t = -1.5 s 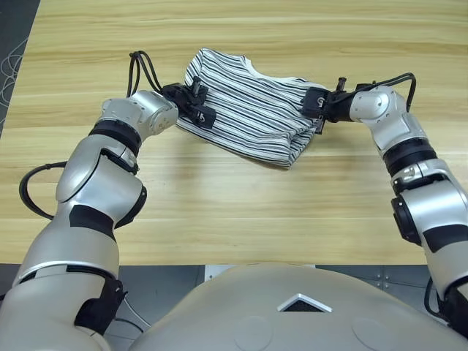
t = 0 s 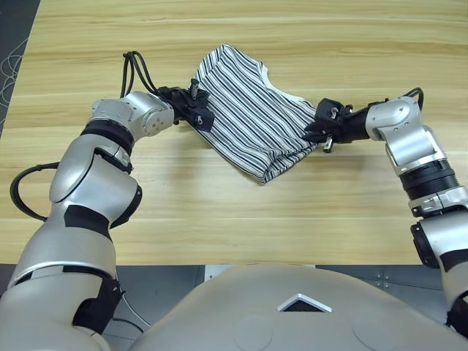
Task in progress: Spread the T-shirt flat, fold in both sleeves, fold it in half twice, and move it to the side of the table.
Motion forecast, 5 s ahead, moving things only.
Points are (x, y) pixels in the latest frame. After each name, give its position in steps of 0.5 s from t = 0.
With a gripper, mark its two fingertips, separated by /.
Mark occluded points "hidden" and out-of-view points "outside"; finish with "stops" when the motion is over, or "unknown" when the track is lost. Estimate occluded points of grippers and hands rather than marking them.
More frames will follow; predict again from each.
striped T-shirt: (250, 116) (264, 134) (275, 148) (274, 148) (273, 149) (273, 150) (273, 150) (273, 145) (272, 136) (271, 127) (268, 155)
left gripper: (208, 111)/(205, 115) (234, 107)/(230, 113) (243, 106)/(239, 116) (188, 118)/(190, 138) (206, 169)/(202, 184) (232, 185)/(228, 198) (243, 189)/(239, 201) (244, 184)/(240, 194) (239, 173)/(236, 181) (235, 163)/(232, 167) (223, 182)/(221, 189)
right gripper: (303, 130)/(301, 137) (301, 153)/(302, 162) (305, 165)/(308, 177) (337, 134)/(337, 157) (340, 173)/(345, 190) (316, 185)/(322, 200) (303, 185)/(310, 199) (298, 177)/(305, 190) (297, 165)/(303, 175) (295, 153)/(301, 160) (316, 180)/(326, 189)

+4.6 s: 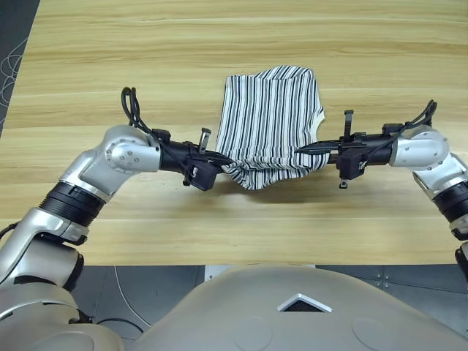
striped T-shirt: (271, 126) (267, 162) (266, 163) (263, 154) (263, 146) (263, 142) (263, 142) (273, 138) (291, 132) (375, 136) (459, 139)
left gripper: (234, 161)/(231, 165) (220, 187)/(218, 195) (220, 156)/(218, 164) (220, 123)/(220, 136) (210, 103)/(213, 119) (203, 83)/(207, 100) (181, 44)/(191, 62) outside outside outside outside
right gripper: (295, 151)/(301, 157) (322, 187)/(333, 197) (314, 156)/(323, 166) (304, 124)/(304, 142) (297, 111)/(294, 128) (300, 98)/(297, 102) (289, 99)/(286, 109) (283, 105)/(279, 120) (290, 105)/(284, 117) (326, 65)/(313, 73) (361, 24)/(342, 29)

